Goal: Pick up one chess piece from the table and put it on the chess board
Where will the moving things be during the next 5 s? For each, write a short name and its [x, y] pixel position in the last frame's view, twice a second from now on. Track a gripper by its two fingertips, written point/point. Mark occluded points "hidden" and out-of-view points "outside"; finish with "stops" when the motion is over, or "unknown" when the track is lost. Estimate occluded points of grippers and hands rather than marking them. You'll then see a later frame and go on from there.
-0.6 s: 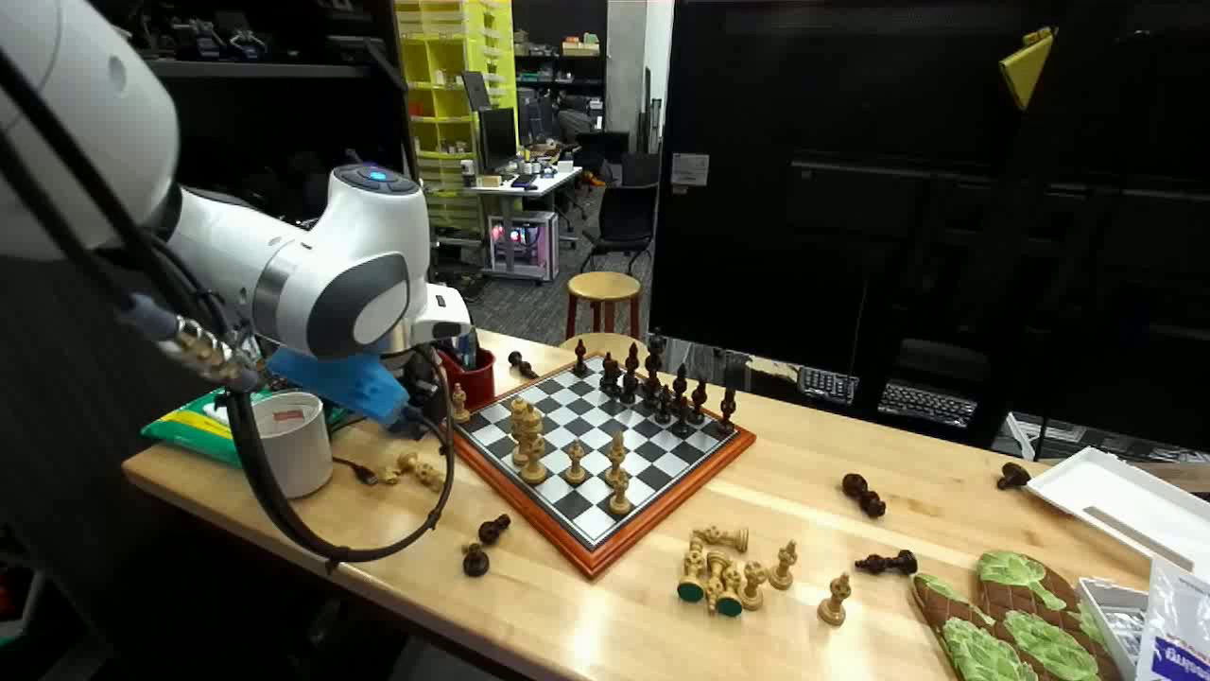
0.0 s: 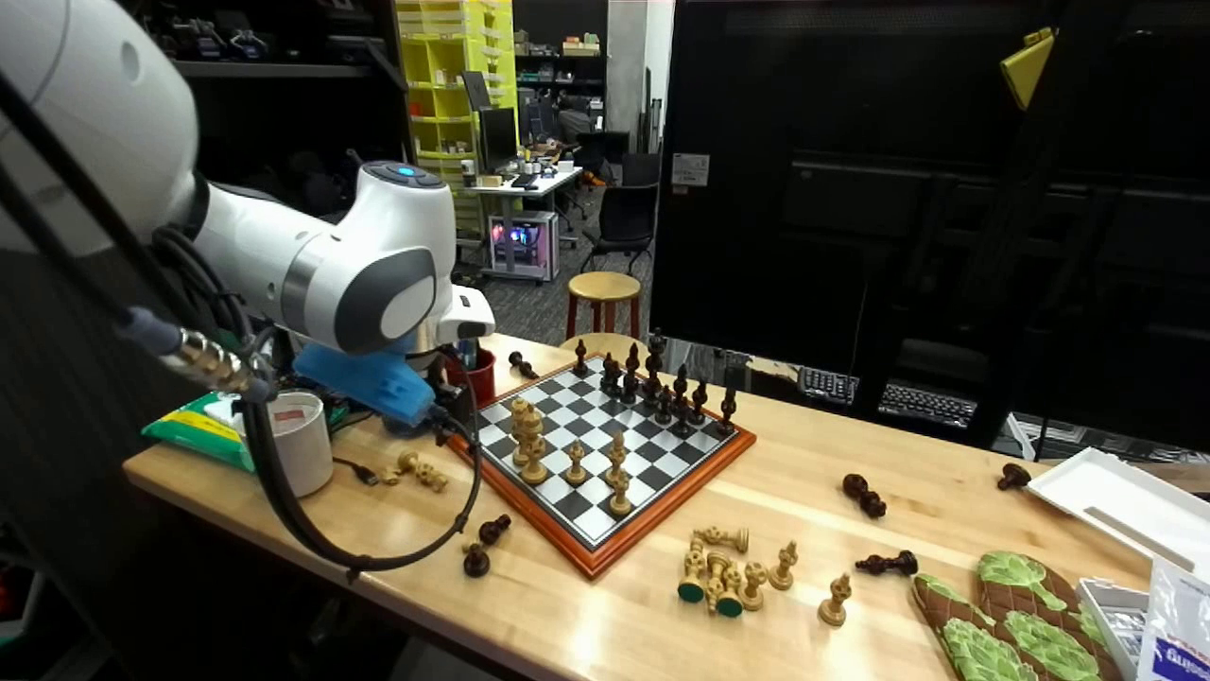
light wooden chess piece: [783, 566] [783, 566] [783, 566] [783, 566] [783, 566] [783, 566] [783, 566] [783, 566] [782, 565] [773, 557] [767, 542]
gripper: [441, 441]/[385, 414] [556, 445]/[494, 420] [645, 424]/[577, 405] [650, 432]/[583, 411] [721, 464]/[653, 437] [793, 493]/[722, 463] [835, 528]/[761, 490] [823, 550]/[754, 507] [811, 563]/[749, 518] [785, 553]/[759, 535] [776, 539]/[769, 534]

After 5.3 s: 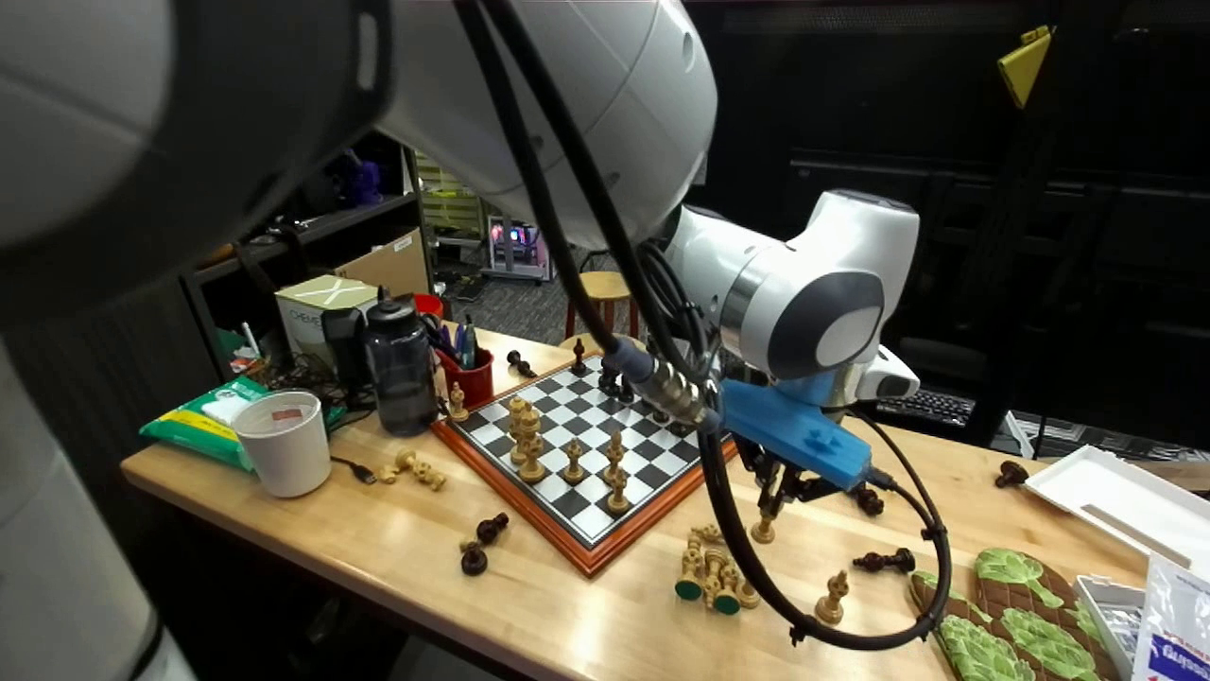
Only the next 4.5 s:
light wooden chess piece: [766, 520] [690, 469] [640, 460] [593, 455] [575, 455] [580, 463] [590, 477] stops
gripper: [775, 512]/[766, 507] [701, 459]/[693, 455] [605, 432]/[596, 429] [571, 436]/[563, 434] [580, 449]/[572, 448] [589, 453]/[581, 452] [597, 462]/[589, 461] [608, 463]/[583, 459] [636, 445]/[578, 433] [652, 427]/[578, 408]

